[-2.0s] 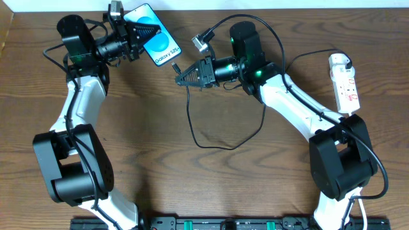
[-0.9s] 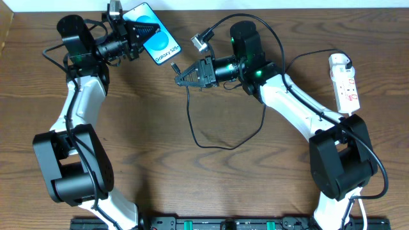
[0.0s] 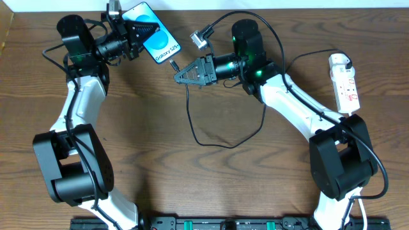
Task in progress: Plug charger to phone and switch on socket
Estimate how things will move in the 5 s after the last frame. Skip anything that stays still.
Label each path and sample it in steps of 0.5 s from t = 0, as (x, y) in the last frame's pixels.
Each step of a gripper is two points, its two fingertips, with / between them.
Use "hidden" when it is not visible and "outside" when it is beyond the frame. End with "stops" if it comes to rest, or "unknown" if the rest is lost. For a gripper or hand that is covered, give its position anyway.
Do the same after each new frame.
Galaxy phone with blue screen: (151, 33) (151, 33) (152, 34) (152, 34) (152, 34) (154, 34) (160, 34) (165, 33) stops
left gripper: (158, 26)/(158, 30) (158, 26)/(158, 30) (159, 27)/(158, 31) (159, 27)/(158, 31) (160, 27)/(159, 31) (162, 27)/(161, 32) (169, 27)/(168, 32) (174, 27)/(173, 32) stops

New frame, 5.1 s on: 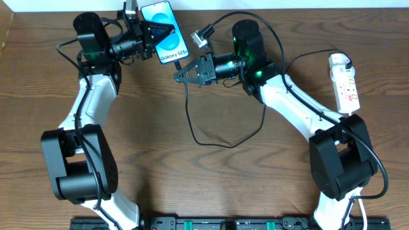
Galaxy phone with blue screen: (165, 33) (165, 33) (165, 36) (173, 49) (180, 59) (188, 77) (195, 94) (195, 103) (194, 105) (195, 108) (196, 109)
black charger cable: (255, 98) (255, 98) (254, 100) (256, 104) (259, 107) (263, 115) (267, 124) (268, 127) stops
left gripper: (174, 27)/(173, 32) (174, 27)/(173, 32) (174, 31)/(174, 36) (182, 45)/(181, 50) (189, 56)/(188, 60) (196, 74)/(194, 78) (203, 93)/(200, 97) (203, 103)/(199, 106) (201, 106)/(198, 108) (203, 108)/(199, 110) (206, 106)/(201, 108)
right gripper: (173, 76)/(175, 80) (173, 76)/(175, 80) (186, 64)/(189, 70) (205, 71)/(207, 75) (225, 79)/(227, 82) (233, 76)/(235, 80) (242, 74)/(244, 78) (240, 75)/(242, 79) stops

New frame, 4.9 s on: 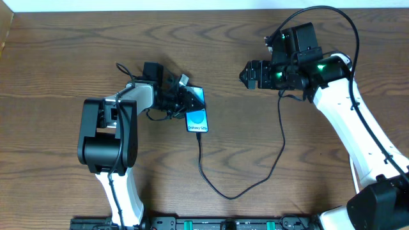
left gripper: (205, 106)/(201, 109) (207, 104)/(203, 107) (208, 102)/(205, 106) (204, 100)/(201, 104) (198, 99)/(195, 102) (190, 99)/(188, 102) (179, 95)/(178, 99) (166, 93)/(165, 96) (157, 85)/(156, 89) (154, 82)/(152, 86) (154, 82)/(153, 86)

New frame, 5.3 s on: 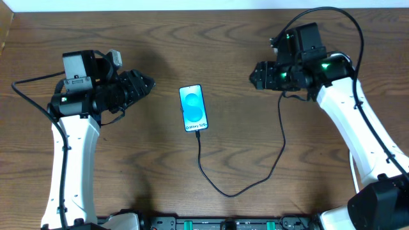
left gripper: (155, 82)/(153, 86) (155, 82)/(153, 86) (159, 82)/(157, 86) (164, 83)/(163, 87) stops
right gripper: (249, 77)/(251, 81) (287, 75)/(288, 80) (326, 75)/(328, 79) (349, 76)/(350, 79) (351, 75)/(352, 77) (347, 69)/(348, 71) (359, 75)/(360, 78) (366, 79)/(368, 82) (360, 83)/(362, 85) (360, 81)/(362, 83) (357, 82)/(359, 84)

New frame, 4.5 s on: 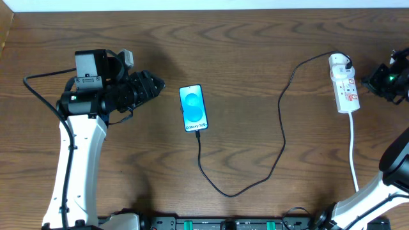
right gripper: (360, 80)/(362, 82) (357, 82)/(359, 84) (355, 82)/(356, 84) (352, 79)/(354, 81) (353, 79)/(355, 80) (351, 79)/(353, 81) stops

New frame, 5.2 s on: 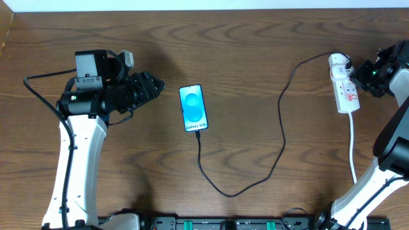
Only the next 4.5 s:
right gripper: (349, 77)/(350, 79) (348, 77)/(350, 79) (348, 76)/(349, 79) (346, 77)/(348, 79) (345, 79)/(347, 82) (368, 74)/(370, 77) (352, 68)/(354, 71) (301, 76)/(303, 81) (283, 89)/(285, 95) (288, 90)/(290, 96)

